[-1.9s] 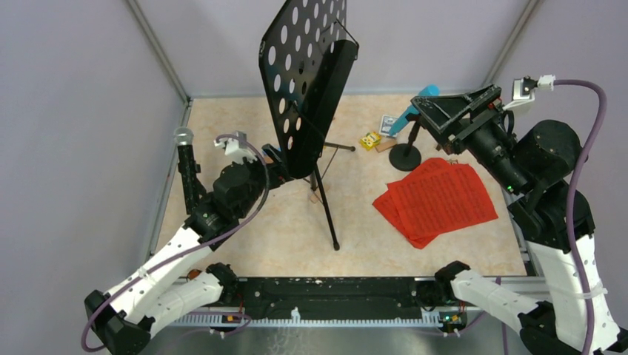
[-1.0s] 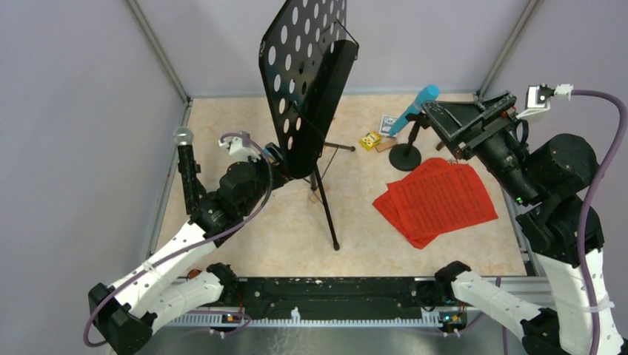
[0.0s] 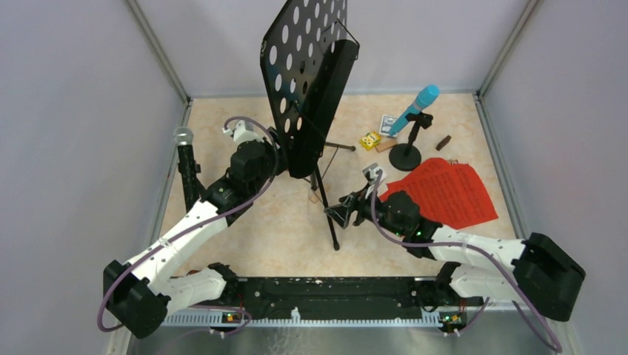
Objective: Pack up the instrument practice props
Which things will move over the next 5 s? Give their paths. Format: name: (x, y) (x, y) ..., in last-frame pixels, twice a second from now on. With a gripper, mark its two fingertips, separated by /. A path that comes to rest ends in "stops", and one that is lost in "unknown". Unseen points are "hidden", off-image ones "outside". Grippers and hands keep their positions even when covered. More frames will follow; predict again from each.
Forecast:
robot's left gripper: (287, 153)/(303, 141) (290, 154)/(305, 142) (298, 152)/(304, 146) (300, 150)/(304, 146) (303, 156)/(303, 148) (301, 170)/(296, 144) (277, 161)/(295, 150) (292, 150)/(309, 150) (298, 151)/(312, 151) (300, 151)/(309, 151) (304, 153)/(308, 153)
robot's right gripper: (326, 208)/(338, 200) (321, 211)/(323, 210) stops

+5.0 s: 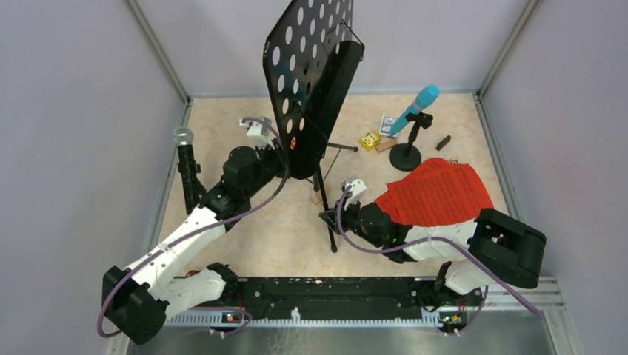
robot's left gripper: (304, 153)/(308, 153) (304, 155)/(307, 151) (303, 160)/(302, 146) (282, 159)/(300, 149) (297, 150)/(312, 150) (296, 148)/(304, 148) (297, 154)/(308, 154) (300, 153)/(308, 153) (300, 152)/(307, 151) (302, 153)/(307, 151) (306, 157)/(306, 151)

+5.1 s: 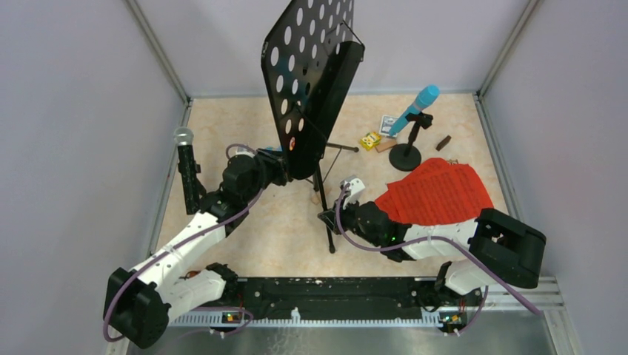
robot's left gripper: (306, 158)/(305, 151) (288, 167)/(290, 145) (287, 155)/(307, 161) (290, 151)/(306, 161) (299, 152)/(306, 157) (304, 153)/(306, 154) (299, 156)/(300, 154) (283, 169)/(284, 147) (291, 144)/(310, 148) (296, 148)/(309, 152) (295, 148)/(308, 151)

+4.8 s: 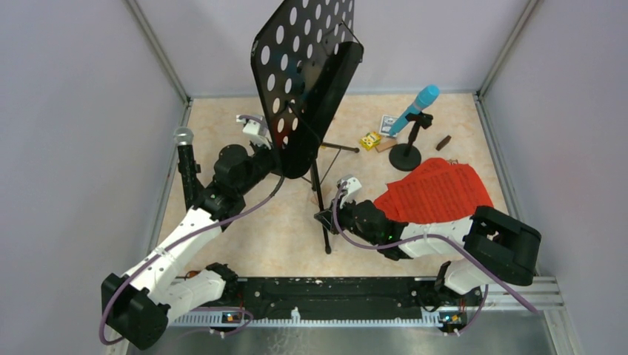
robot's left gripper: (294, 147)/(307, 150) (299, 149)/(304, 150) (301, 147)/(303, 147) (300, 147)/(302, 147) (300, 150)/(301, 148) (296, 177)/(299, 172) (277, 172)/(293, 164) (288, 151)/(307, 152) (294, 152)/(306, 152) (303, 155)/(305, 155) (294, 150)/(308, 148)

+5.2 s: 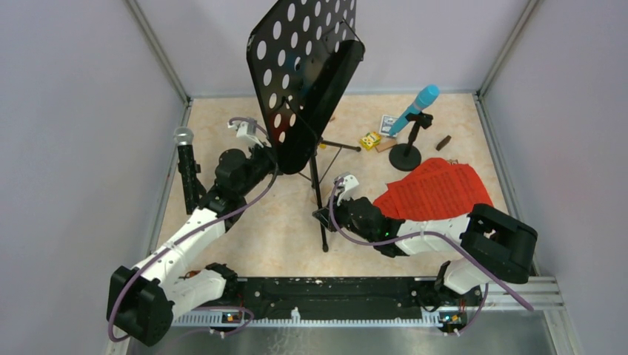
black perforated music stand: (307, 97) (307, 97) (307, 97) (305, 98) (313, 99) (319, 100) (320, 100) (319, 100) (317, 100) (328, 102) (341, 106)
robot's left gripper: (294, 149)/(307, 147) (300, 147)/(304, 146) (302, 151)/(303, 147) (302, 172)/(293, 150) (288, 185)/(289, 162) (309, 197)/(327, 192) (310, 189)/(331, 188) (298, 184)/(320, 186) (258, 175)/(283, 175) (277, 155)/(298, 168) (306, 163)/(309, 167)
robot's right gripper: (316, 211)/(317, 211) (316, 211)/(317, 211) (316, 211)/(317, 211) (316, 212)/(317, 212) (322, 214)/(322, 214) (329, 206)/(342, 195) (341, 179)/(351, 168) (331, 169)/(338, 161) (317, 176)/(321, 173) (321, 173)/(322, 173) (333, 178)/(333, 178)

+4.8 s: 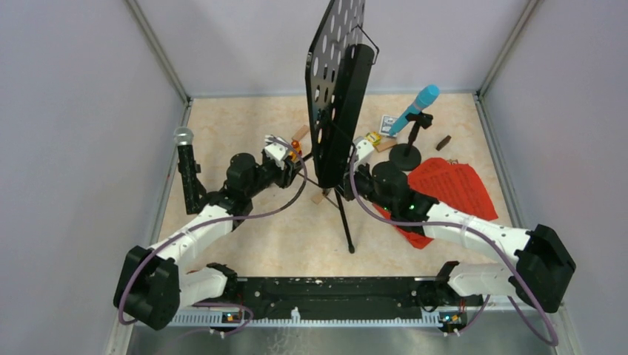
black perforated music stand: (339, 104) (345, 108) (351, 113) (356, 115) (364, 114) (380, 125) (382, 125) (378, 119) (385, 113) stops
robot's left gripper: (292, 156)/(302, 165) (311, 169)/(311, 170) (313, 182)/(313, 183) (325, 187)/(326, 188) (340, 183)/(341, 183) (350, 193)/(350, 194) (352, 196)/(353, 196) (351, 190)/(351, 191) (340, 205)/(354, 230) (351, 203)/(365, 227) (349, 209)/(367, 230)
robot's right gripper: (330, 178)/(331, 177) (336, 173)/(337, 172) (332, 176)/(333, 176) (341, 181)/(342, 180) (345, 175)/(346, 175) (343, 188)/(362, 172) (342, 183)/(364, 168) (341, 173)/(357, 163) (347, 169)/(360, 162) (344, 169)/(358, 163) (341, 171)/(355, 165)

